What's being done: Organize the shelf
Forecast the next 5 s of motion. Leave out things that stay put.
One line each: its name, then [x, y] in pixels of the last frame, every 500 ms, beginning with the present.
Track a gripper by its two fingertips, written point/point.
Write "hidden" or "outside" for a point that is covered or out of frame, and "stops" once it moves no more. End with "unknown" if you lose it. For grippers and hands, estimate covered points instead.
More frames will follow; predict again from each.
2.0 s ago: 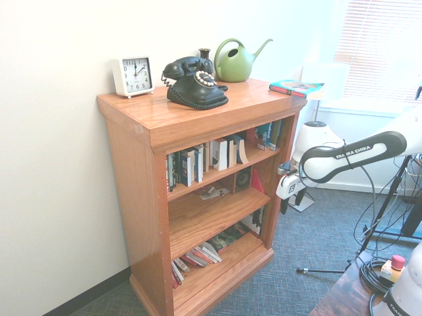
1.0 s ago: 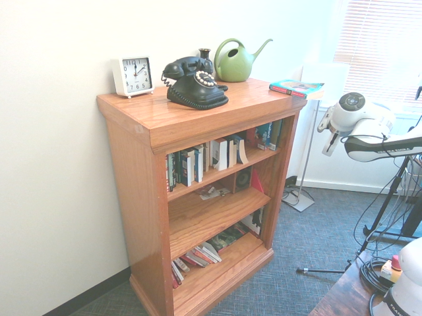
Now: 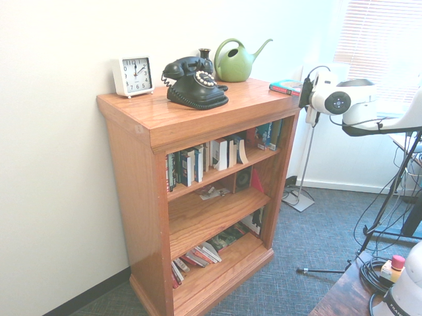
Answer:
teal and red book: [297, 88] [297, 88] [297, 88] [297, 88] [296, 88] [298, 88] [313, 93] [327, 97] [324, 112] [315, 130] [304, 142]
robot gripper: [311, 107]/[316, 86] [310, 106]/[315, 85] [309, 105]/[314, 84] [308, 102]/[313, 83] [309, 97]/[312, 84] [311, 94]/[313, 88] [324, 99]/[326, 94] [336, 105]/[340, 101] [332, 120]/[336, 116] [324, 137]/[328, 133] [313, 149]/[316, 145]

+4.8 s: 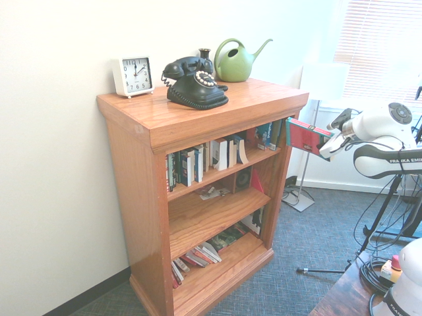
teal and red book: [310, 139] [296, 147] [282, 148] [272, 149] [264, 149] [259, 148] [251, 147] [246, 146] [249, 148] [252, 150] [253, 153]
robot gripper: [318, 146]/[322, 142] [305, 154]/[309, 150] [290, 155]/[294, 151] [280, 155]/[283, 151] [270, 155]/[274, 151] [264, 153]/[268, 150] [255, 151]/[259, 148] [245, 151]/[253, 146] [246, 150]/[258, 144] [247, 150]/[262, 143] [249, 153]/[263, 146]

